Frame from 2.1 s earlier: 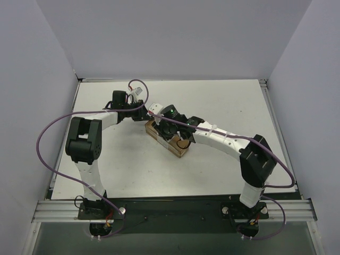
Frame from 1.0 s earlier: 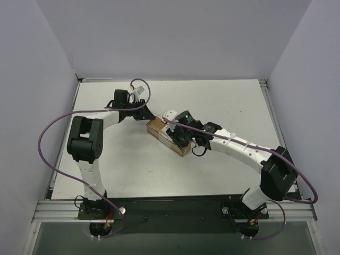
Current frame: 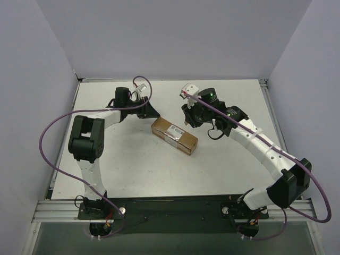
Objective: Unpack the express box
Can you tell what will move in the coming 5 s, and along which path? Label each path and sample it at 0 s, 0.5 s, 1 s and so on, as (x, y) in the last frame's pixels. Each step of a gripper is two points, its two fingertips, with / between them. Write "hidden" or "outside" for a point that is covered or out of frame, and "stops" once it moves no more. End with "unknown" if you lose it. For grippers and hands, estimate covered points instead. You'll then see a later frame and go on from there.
brown cardboard box with white label: (174, 136) (174, 136) (172, 134) (168, 132) (166, 132) (166, 133) (168, 133) stops
yellow utility knife: (187, 120) hidden (193, 129) (191, 118) (194, 118) (186, 123) (178, 115) (176, 109) (174, 112) (173, 114) (173, 115)
robot's left gripper: (158, 116)/(160, 115) (137, 113)/(137, 113) (151, 126)/(151, 126) (148, 147)/(148, 147) (143, 127)/(143, 127) (149, 134)/(149, 134) (162, 153)/(162, 153) (163, 130)/(163, 130) (164, 123)/(164, 123) stops
robot's right gripper: (186, 120)/(189, 118) (207, 138)/(210, 136) (195, 138)/(197, 135) (174, 108)/(177, 106) (194, 111)/(197, 109) (182, 124)/(185, 122) (169, 111)/(172, 109) (183, 102)/(186, 100) (173, 111)/(176, 109) (172, 114)/(175, 112) (171, 113)/(174, 111)

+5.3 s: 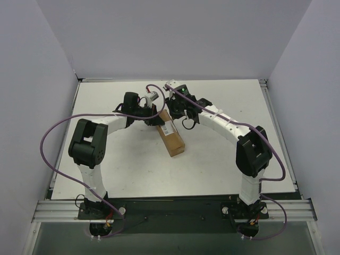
yellow utility knife: (172, 115) (172, 116) (173, 119) (172, 121) (171, 122) (173, 125) (177, 129) (181, 134) (192, 125) (203, 112) (206, 114)
robot's left gripper: (164, 123)/(164, 123) (164, 123)/(164, 123) (165, 122)/(165, 122) (163, 124)/(163, 124) (164, 124)/(164, 124) (166, 123)/(166, 123) (166, 122)/(166, 122) (166, 122)/(166, 122) (167, 122)/(167, 122) (163, 124)/(163, 124) (141, 143)/(141, 143)
robot's right gripper: (171, 114)/(174, 112) (171, 116)/(174, 114) (172, 119)/(175, 118) (173, 123)/(176, 121) (166, 121)/(168, 119) (171, 126)/(174, 124) (176, 130)/(179, 128) (181, 136)/(184, 134) (191, 125)/(195, 124) (204, 108)/(207, 107) (205, 112)/(208, 112)

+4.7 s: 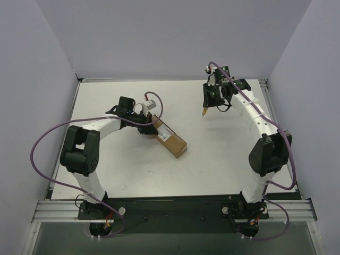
brown cardboard box with white label: (167, 137) (165, 137) (166, 137) (165, 137) (154, 143) (154, 143) (161, 140) (168, 138) (170, 137) (171, 138) (169, 150)
yellow utility knife: (206, 108) (205, 115) (205, 114) (205, 116) (204, 115) (199, 114) (196, 122) (194, 130) (200, 120) (203, 110) (198, 119)
robot's left gripper: (158, 133)/(158, 133) (133, 148)/(133, 148) (153, 124)/(153, 124) (155, 129)/(155, 129) (134, 150)/(134, 150) (127, 139)/(127, 139) (149, 126)/(149, 126) (167, 120)/(168, 120) (162, 112)/(168, 112) (167, 126)/(171, 128) (172, 138)/(173, 141)
robot's right gripper: (204, 107)/(208, 106) (205, 113)/(208, 112) (204, 112)/(207, 112) (204, 114)/(207, 113) (203, 114)/(206, 113) (198, 112)/(201, 112) (177, 124)/(180, 122) (183, 137)/(186, 136) (203, 117)/(206, 116) (202, 107)/(205, 107) (197, 117)/(200, 116)

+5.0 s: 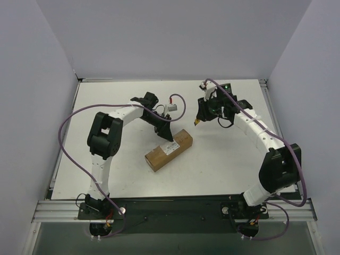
yellow utility knife: (198, 120) (192, 121) (190, 123) (188, 125) (189, 126) (189, 128) (190, 130) (191, 132) (190, 128) (190, 129) (192, 131)
robot's left gripper: (172, 138)/(173, 141) (172, 139)/(173, 141) (172, 140)/(173, 142) (172, 140)/(174, 141) (172, 140)/(174, 141) (173, 140)/(174, 141) (173, 140)/(174, 141) (170, 135)/(171, 136) (179, 143)/(180, 147) (181, 141)/(182, 143) (182, 141)/(183, 141)
robot's right gripper: (197, 117)/(200, 116) (192, 120)/(194, 118) (188, 121)/(191, 120) (187, 124)/(190, 122) (188, 124)/(190, 122) (188, 127)/(191, 126) (188, 129)/(191, 127) (191, 131)/(194, 129) (188, 127)/(191, 126) (187, 127)/(190, 126) (190, 130)/(193, 129)

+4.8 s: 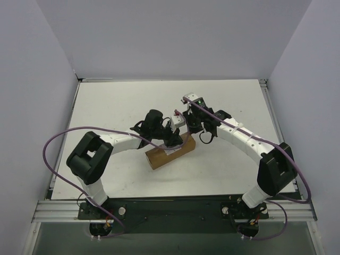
brown cardboard box with white label: (171, 150) (171, 149) (171, 146) (167, 144) (166, 143) (165, 141) (167, 140) (166, 139) (165, 138) (164, 137) (164, 133)
yellow utility knife: (191, 131) (192, 131) (194, 133) (190, 130) (187, 126) (186, 124) (189, 123) (195, 125) (197, 130) (186, 129) (174, 111)
robot's left gripper: (182, 141)/(183, 142) (183, 140)/(183, 140) (184, 140)/(184, 140) (176, 134)/(180, 140) (176, 135)/(180, 142) (178, 133)/(180, 137) (180, 132)/(182, 135) (180, 132)/(183, 136) (159, 101)/(159, 102) (151, 127)/(151, 127) (156, 140)/(157, 140)
robot's right gripper: (189, 129)/(192, 128) (191, 130)/(194, 128) (194, 132)/(197, 131) (188, 127)/(192, 126) (183, 123)/(186, 122) (185, 122)/(188, 121) (185, 123)/(188, 122) (194, 117)/(198, 117) (195, 131)/(198, 130) (187, 135)/(189, 132) (169, 107)/(172, 106)

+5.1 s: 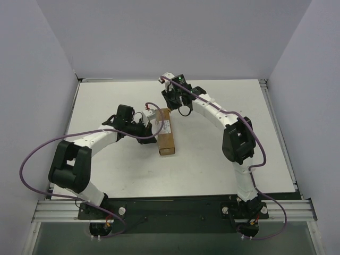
brown cardboard box with white label: (165, 132) (165, 132) (165, 132) (166, 138) (174, 140) stops
yellow utility knife: (171, 108) (190, 113) (182, 140) (176, 150) (194, 135) (193, 120) (199, 110) (201, 110) (197, 114) (194, 113) (194, 114)
robot's left gripper: (156, 140)/(156, 141) (157, 101)/(161, 104) (164, 105)/(168, 106) (163, 114)/(166, 114) (154, 127)/(156, 127) (150, 143)/(153, 144) (165, 112)/(169, 116) (182, 114)/(186, 117) (181, 124)/(185, 126) stops
robot's right gripper: (168, 107)/(171, 105) (191, 109)/(193, 107) (181, 140)/(183, 137) (172, 151)/(174, 149) (188, 137)/(191, 135) (183, 114)/(186, 112) (202, 101)/(205, 100) (199, 107)/(202, 106) (194, 109)/(197, 108) (192, 107)/(195, 106) (191, 109)/(194, 108)

